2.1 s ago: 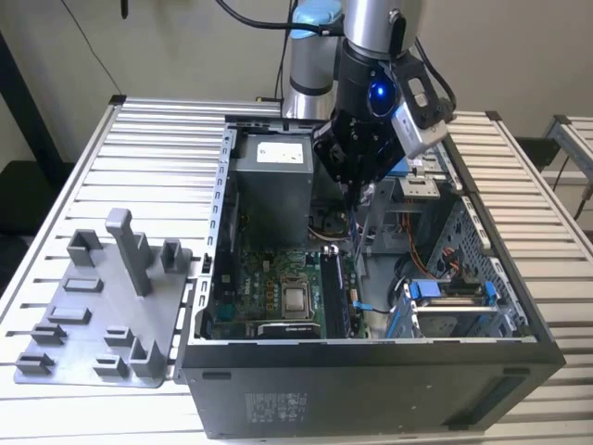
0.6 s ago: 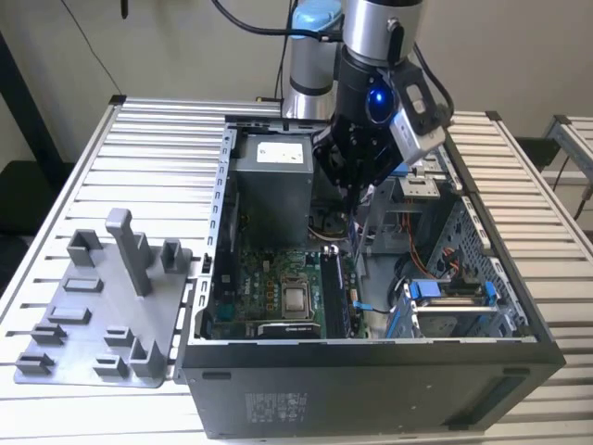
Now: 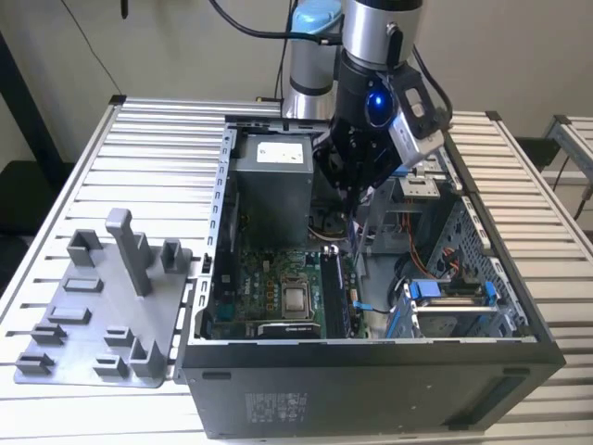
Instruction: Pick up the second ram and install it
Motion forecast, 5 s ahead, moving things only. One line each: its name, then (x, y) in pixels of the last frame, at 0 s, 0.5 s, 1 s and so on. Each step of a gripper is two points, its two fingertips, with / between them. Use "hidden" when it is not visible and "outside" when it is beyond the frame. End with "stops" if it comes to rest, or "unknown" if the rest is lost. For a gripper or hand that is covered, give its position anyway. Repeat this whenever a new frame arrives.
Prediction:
RAM stick: (351, 236) (350, 238) (350, 241) (349, 243) (349, 244) (349, 246) (349, 247) (348, 248) (347, 253) (345, 257) (343, 261)
black robot gripper: (347, 225)/(353, 225) (346, 227)/(352, 227) (345, 229)/(352, 229) (345, 232)/(351, 232) (344, 233)/(351, 233) (344, 235)/(351, 235) (344, 236)/(350, 236) (344, 237)/(350, 237) (343, 242)/(349, 242) (341, 246)/(347, 246) (338, 250)/(345, 250)

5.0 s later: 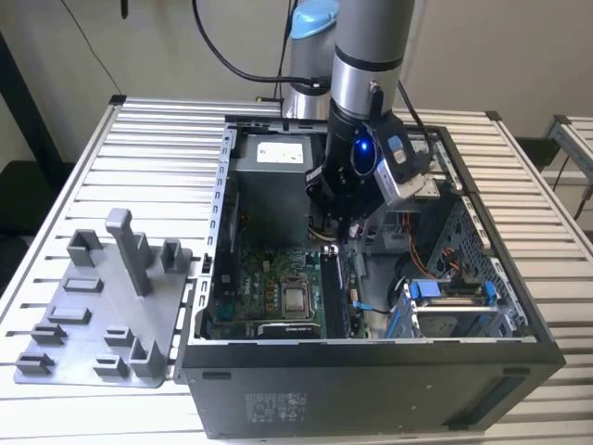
RAM stick: (343, 261) (342, 265) (340, 269) (339, 273) (339, 274) (338, 276) (338, 278) (338, 279) stops
black robot gripper: (338, 250)/(345, 250) (337, 254)/(343, 254) (336, 257)/(342, 257) (335, 261)/(341, 261) (334, 263)/(341, 263) (334, 265)/(340, 265) (333, 267)/(340, 267) (333, 268)/(339, 268) stops

